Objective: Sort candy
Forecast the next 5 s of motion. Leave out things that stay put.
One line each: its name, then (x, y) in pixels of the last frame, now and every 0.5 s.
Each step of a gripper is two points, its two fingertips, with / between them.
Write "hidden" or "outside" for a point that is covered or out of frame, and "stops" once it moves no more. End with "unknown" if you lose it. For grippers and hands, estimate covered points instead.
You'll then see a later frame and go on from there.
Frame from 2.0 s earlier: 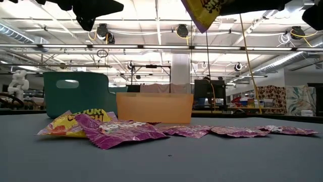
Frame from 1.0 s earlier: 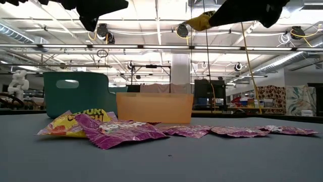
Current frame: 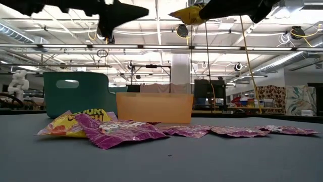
yellow Sour Patch packet: (189, 15) (187, 13) (186, 9) (174, 14) (141, 32) (121, 42) hidden hidden hidden hidden hidden
robot's left gripper: (149, 11)/outside (175, 21)/outside (183, 18)/outside (182, 5)/(182, 3) (154, 14)/(154, 13) (109, 48)/(109, 48) (97, 82)/(97, 82) (94, 87)/(98, 88) (95, 60)/(95, 56) (75, 42)/(67, 33) (71, 96)/(64, 86)
robot's right gripper: (202, 17)/(202, 17) (202, 15)/(202, 15) (200, 12)/(200, 12) (200, 13)/(200, 13) (202, 15)/(205, 24) (204, 15)/(206, 25) (205, 16)/(207, 26) (205, 15)/(206, 25) (204, 33)/(206, 42) (204, 32)/(206, 42) (207, 30)/(208, 40)

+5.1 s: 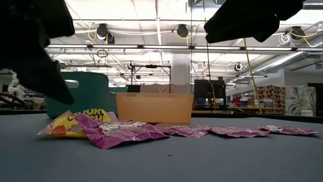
yellow Sour Patch packet: (77, 123) (89, 96) (101, 69) (113, 41) (120, 28) (127, 14) (129, 11) (128, 14) (126, 17) (127, 16) (131, 8)
purple Skittles packet: (119, 132) (128, 136) (137, 140) (146, 145) stops
robot's left gripper: (73, 101)/(65, 90) (72, 123)/(64, 113) (78, 120)/(76, 119) (101, 47)/(101, 47) (118, 16)/(118, 16) (118, 17)/(118, 17) (120, 7)/(120, 7) (120, 7)/(120, 7) (120, 5)/(120, 6) (120, 6)/(120, 6) outside

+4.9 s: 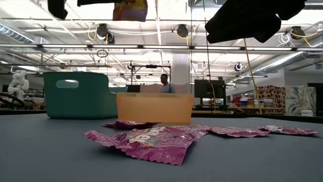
yellow Sour Patch packet: (130, 8) (132, 6) (130, 9) (115, 32) (101, 63) hidden hidden hidden hidden hidden hidden
robot's left gripper: outside (121, 2)/(121, 2) (122, 6)/(122, 6) (107, 28)/(107, 28) (91, 61)/(91, 61) (91, 80)/(91, 80) (91, 83)/(95, 84) (110, 46)/(113, 42) (121, 12)/(119, 2) (138, 19)/(137, 10) (139, 20)/(137, 12)
robot's right gripper: (207, 31)/(208, 41) (207, 31)/(208, 41) (207, 31)/(208, 41) (208, 31)/(209, 41) (208, 31)/(209, 41) (208, 32)/(209, 41) (208, 32)/(209, 42) (250, 1)/(239, 23) outside/(298, 75) (319, 113)/(300, 103) (308, 138)/(299, 132)

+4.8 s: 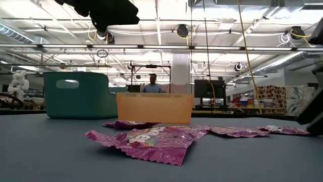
purple Skittles packet: (287, 130) (283, 129) (286, 130) (265, 93) (229, 31) (224, 7) (225, 5) (224, 7) (218, 15) (213, 22) (204, 35)
robot's left gripper: (139, 20)/(137, 12) (138, 21)/(137, 12) (137, 19)/(135, 10) (138, 17)/(136, 7) (141, 11)/(138, 3) (142, 7)/(139, 1) stops
robot's right gripper: (310, 132)/(299, 123) (312, 141)/(308, 139) (310, 132)/(310, 132) (280, 73)/(280, 73) (237, 3)/(237, 3) outside outside outside outside (223, 3)/(223, 3) (211, 19)/(211, 19)

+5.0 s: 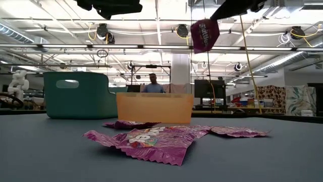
purple Skittles packet: (204, 35) (190, 56) (184, 78) (178, 100) (174, 117) stops
purple Skittles packet: (131, 124) (131, 124) (131, 124) (131, 124) (131, 124) (131, 124) (131, 124) (131, 124) (131, 123) (133, 119) (132, 102)
robot's left gripper: (142, 8)/(139, 2) (141, 13)/(139, 8) (138, 20)/(136, 16) (136, 24)/(135, 19) (116, 36)/(112, 27) (109, 59)/(96, 44) (116, 99)/(105, 100) (129, 123)/(120, 132) (130, 128)/(127, 133) (130, 122)/(130, 122) (137, 74)/(137, 74)
robot's right gripper: (211, 19)/(211, 19) (194, 40)/(194, 40) (171, 71)/(171, 71) (169, 79)/(170, 80) (178, 41)/(181, 44) (200, 19)/(198, 24) (209, 28)/(205, 32) (208, 30)/(205, 34) (208, 30)/(204, 33) (208, 28)/(204, 32) (202, 37)/(199, 40)

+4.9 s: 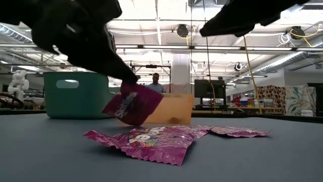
purple Skittles packet: (133, 103) (131, 96) (129, 91) (129, 94) (136, 95) (139, 94) (146, 47) (141, 1) (142, 1) (137, 1) (133, 2)
robot's left gripper: (136, 81)/(136, 81) (138, 54)/(138, 54) (134, 57)/(134, 57) (131, 64)/(130, 62) (126, 75)/(122, 71) (128, 78)/(128, 78) (134, 36)/(134, 36) outside outside outside outside
robot's right gripper: (205, 30)/(201, 34) (174, 61)/(176, 62) (146, 75)/(149, 79) (148, 77)/(148, 78) (147, 73)/(147, 73) (147, 73)/(147, 73) (177, 60)/(179, 62) (186, 69)/(187, 72) (187, 67)/(188, 71) stops

